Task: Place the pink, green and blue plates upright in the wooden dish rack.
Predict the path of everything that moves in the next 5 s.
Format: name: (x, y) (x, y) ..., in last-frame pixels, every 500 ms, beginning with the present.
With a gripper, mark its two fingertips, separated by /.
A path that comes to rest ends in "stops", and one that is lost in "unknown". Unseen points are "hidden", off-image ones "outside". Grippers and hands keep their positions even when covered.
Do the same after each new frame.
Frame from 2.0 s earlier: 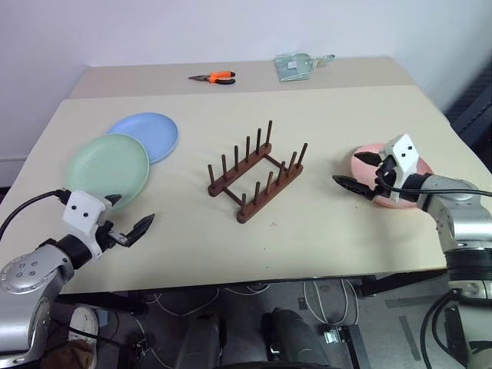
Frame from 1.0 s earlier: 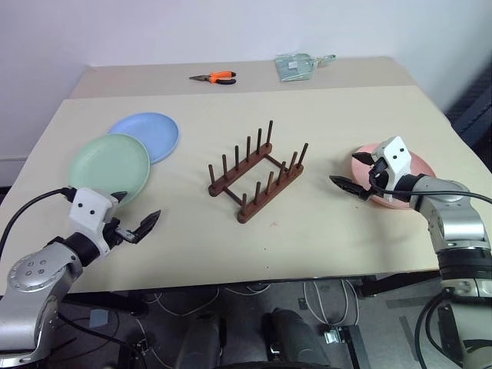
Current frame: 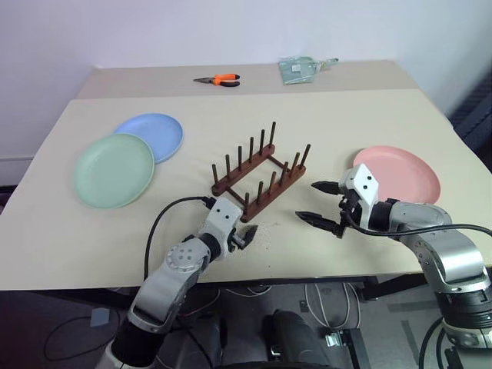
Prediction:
wooden dish rack: (258, 175) (260, 168) (286, 172) (292, 169) (292, 162) (292, 155) (292, 155) (292, 155) (292, 155) (292, 155) (288, 156)
pink plate: (395, 177) (395, 177) (395, 177) (395, 177) (395, 177) (395, 177) (384, 143) (370, 100) (341, 85) (336, 96) (334, 111)
left gripper: (241, 218)/(258, 225) (236, 205)/(250, 213) (250, 196)/(256, 211) (252, 187)/(258, 205) (254, 185)/(259, 196) (256, 184)/(261, 187) (257, 188)/(261, 192) (259, 192)/(262, 197) stops
right gripper: (311, 184)/(295, 213) (321, 192)/(304, 218) (335, 205)/(314, 231) (335, 204)/(321, 220) (332, 191)/(322, 201) (328, 178)/(323, 182) (335, 152)/(330, 155) (345, 114)/(341, 117) (341, 98)/(337, 101) stops

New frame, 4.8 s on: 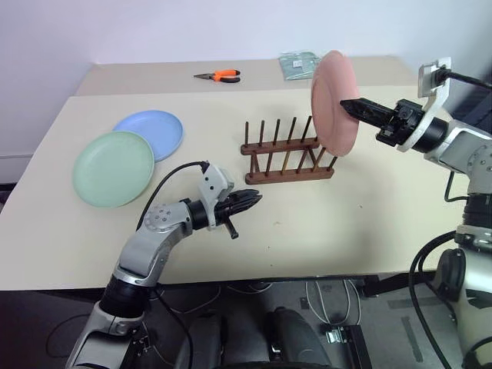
pink plate: (335, 104) (333, 121) (344, 123) (355, 125) (357, 125) (357, 125) (353, 125) stops
green plate: (113, 170) (113, 170) (118, 167) (122, 165) (128, 165) (149, 123) (200, 89) (232, 91) (270, 70) (301, 76) (304, 97)
blue plate: (146, 139) (146, 139) (150, 137) (154, 134) (155, 134) (155, 134) (150, 135) stops
left gripper: (259, 191)/(263, 196) (258, 194)/(261, 198) (167, 190)/(182, 189) (76, 185)/(103, 179) (93, 191)/(102, 189) (106, 144)/(111, 143) (148, 102)/(152, 100) (175, 91)/(181, 88) (161, 109)/(180, 109) (191, 165)/(211, 175) (219, 193)/(234, 209)
right gripper: (342, 100)/(340, 103) (337, 104)/(334, 107) (298, 130)/(292, 149) (258, 155)/(249, 192) (248, 169)/(238, 209) (241, 143)/(231, 188) (231, 123)/(229, 165) (235, 132)/(238, 152) (274, 111)/(271, 116) (303, 97)/(298, 100) (306, 101)/(302, 104)

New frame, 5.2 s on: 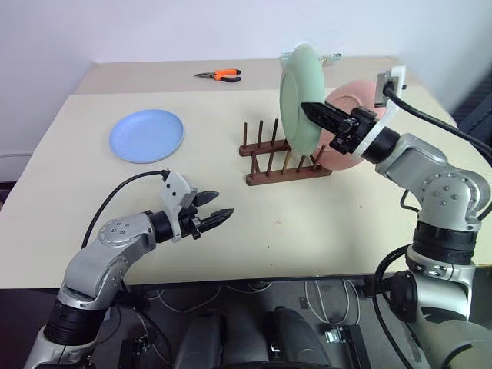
green plate: (302, 100) (299, 114) (297, 125) (305, 125) stops
blue plate: (148, 136) (148, 136) (148, 136) (161, 130) (192, 115) (223, 94) (220, 85) (241, 45) (266, 92) (269, 128) (271, 128)
left gripper: (220, 193)/(234, 209) (179, 163)/(205, 170) (129, 146)/(156, 144) (139, 143)/(149, 139) (154, 127)/(159, 126) (177, 105)/(181, 104) (97, 47)/(108, 43) (131, 129)/(153, 130) (202, 173)/(218, 184) (206, 175)/(222, 186) (216, 180)/(231, 194)
right gripper: (304, 102)/(301, 105) (312, 67)/(296, 85) (284, 52)/(264, 90) (232, 135)/(222, 169) (241, 127)/(232, 162) (231, 120)/(236, 136) (227, 120)/(232, 130) (241, 65)/(236, 67) (264, 95)/(260, 98) (262, 110)/(258, 112) (348, 60)/(344, 65)

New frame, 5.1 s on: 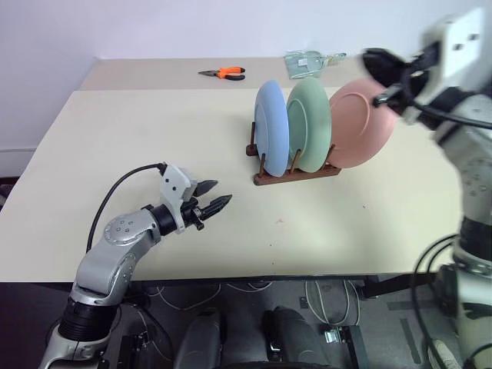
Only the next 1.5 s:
pink plate: (351, 125) (347, 121) (339, 121) (334, 121)
left gripper: (218, 181)/(233, 195) (249, 200)/(260, 219) (234, 198)/(246, 216) (175, 192)/(189, 205)
right gripper: (365, 50)/(361, 56) (387, 110)/(385, 114) (378, 126)/(375, 130) (401, 171)/(397, 174)

